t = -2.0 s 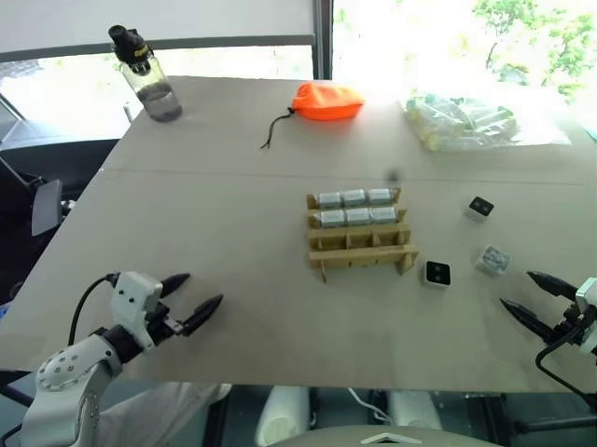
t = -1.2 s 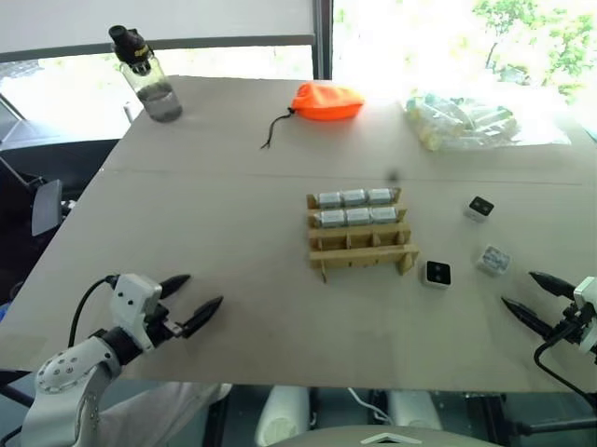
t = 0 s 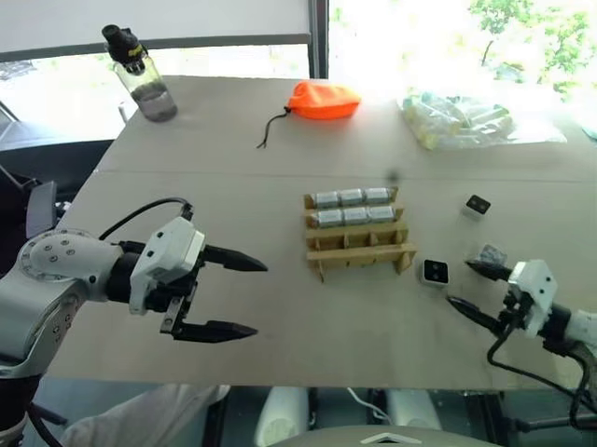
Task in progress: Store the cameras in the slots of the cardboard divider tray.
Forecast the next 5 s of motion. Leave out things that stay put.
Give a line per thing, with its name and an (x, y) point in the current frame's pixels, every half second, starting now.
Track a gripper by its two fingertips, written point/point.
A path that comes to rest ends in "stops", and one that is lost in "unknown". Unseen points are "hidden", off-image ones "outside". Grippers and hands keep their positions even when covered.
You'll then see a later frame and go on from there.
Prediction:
small black and silver camera: (437, 275) (437, 275) (428, 242) (398, 207) (352, 206) (326, 223) (320, 222) (316, 222) (318, 222) (337, 222) (331, 234)
left gripper: (268, 269)/(258, 332) (267, 275)/(261, 337) (274, 261)/(271, 322) (284, 231)/(289, 283) (300, 201)/(316, 234) (314, 209)/(325, 244) (313, 212)/(323, 241) (315, 216)/(323, 237) (320, 217)/(327, 234) (338, 214)/(344, 231) (332, 227)/(335, 246)
right gripper: (464, 262)/(446, 297) (443, 258)/(435, 297) (431, 228)/(425, 260) (402, 193)/(399, 225) (352, 190)/(358, 217) (324, 210)/(334, 230) (333, 211)/(339, 242) (349, 213)/(347, 256) (384, 231)/(378, 282) (436, 266)/(414, 307) (445, 270)/(421, 310)

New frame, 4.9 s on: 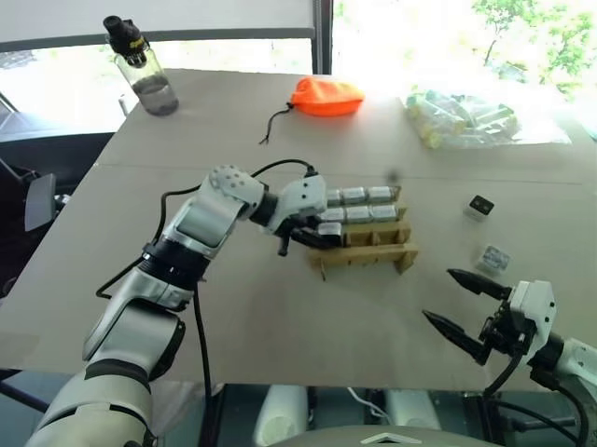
small silver camera: (493, 261) (493, 261) (493, 261) (493, 261) (493, 261) (493, 261) (493, 261) (455, 243) (407, 221) (369, 203) (373, 207)
left gripper: (331, 226)/(334, 246) (333, 228)/(337, 247) (340, 228)/(343, 261) (336, 219)/(341, 257) (312, 218)/(313, 266) (304, 237)/(299, 291) (302, 243)/(296, 299) (322, 226)/(320, 274) (348, 203)/(351, 242) (369, 182)/(379, 212) (371, 193)/(378, 211)
right gripper: (446, 270)/(422, 310) (442, 268)/(416, 309) (445, 270)/(417, 310) (452, 266)/(424, 307) (497, 252)/(463, 282) (504, 245)/(480, 275) (495, 248)/(483, 270) (452, 233)/(448, 253) (402, 212)/(403, 232) (361, 195)/(368, 216) (362, 186)/(368, 224)

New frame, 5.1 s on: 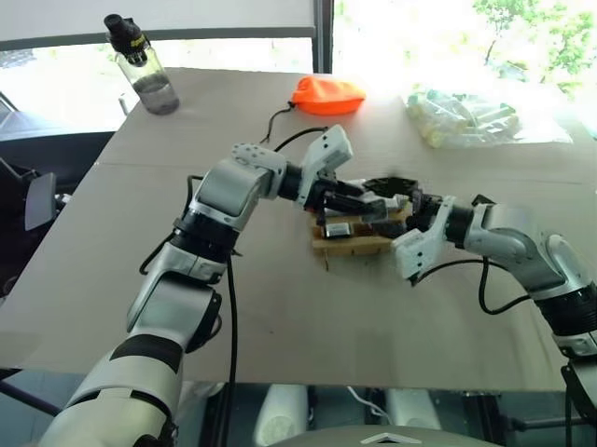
small silver camera: (373, 208) (372, 211) (371, 217) (369, 221) (366, 228) stops
small black and silver camera: (479, 209) (479, 209) (479, 209) (479, 209) (479, 209) (479, 209) (479, 209) (479, 209) (474, 204) (448, 198) (412, 200)
left gripper: (371, 196)/(378, 210) (371, 199)/(376, 215) (370, 204)/(374, 221) (368, 209)/(370, 225) (368, 218)/(370, 239) (362, 202)/(366, 242) (322, 184)/(334, 228) (302, 198)/(319, 243) (313, 194)/(329, 236) (349, 183)/(360, 221) (379, 174)/(389, 204)
right gripper: (362, 184)/(368, 225) (400, 223)/(393, 261) (444, 268)/(421, 303) (458, 275)/(429, 308) (461, 272)/(432, 305) (473, 257)/(443, 288) (506, 207)/(475, 229) (486, 200)/(462, 219) (481, 196)/(462, 216) (451, 184)/(447, 210) (410, 184)/(418, 212)

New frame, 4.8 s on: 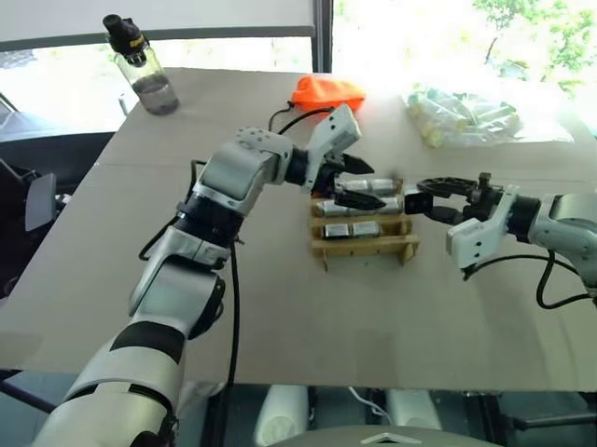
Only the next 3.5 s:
small black and silver camera: (417, 200) (405, 199) (399, 199) (400, 211) (397, 216) (396, 222) (393, 226) (392, 227)
left gripper: (375, 171)/(386, 204) (384, 179)/(393, 204) (394, 186)/(400, 205) (397, 201)/(402, 219) (396, 207)/(399, 226) (394, 215)/(396, 231) (397, 217)/(399, 245) (370, 199)/(379, 234)
right gripper: (416, 184)/(423, 212) (402, 183)/(410, 212) (387, 180)/(394, 220) (449, 238)/(426, 268) (476, 262)/(440, 287) (480, 260)/(443, 285) (483, 258)/(446, 283) (480, 260)/(448, 289)

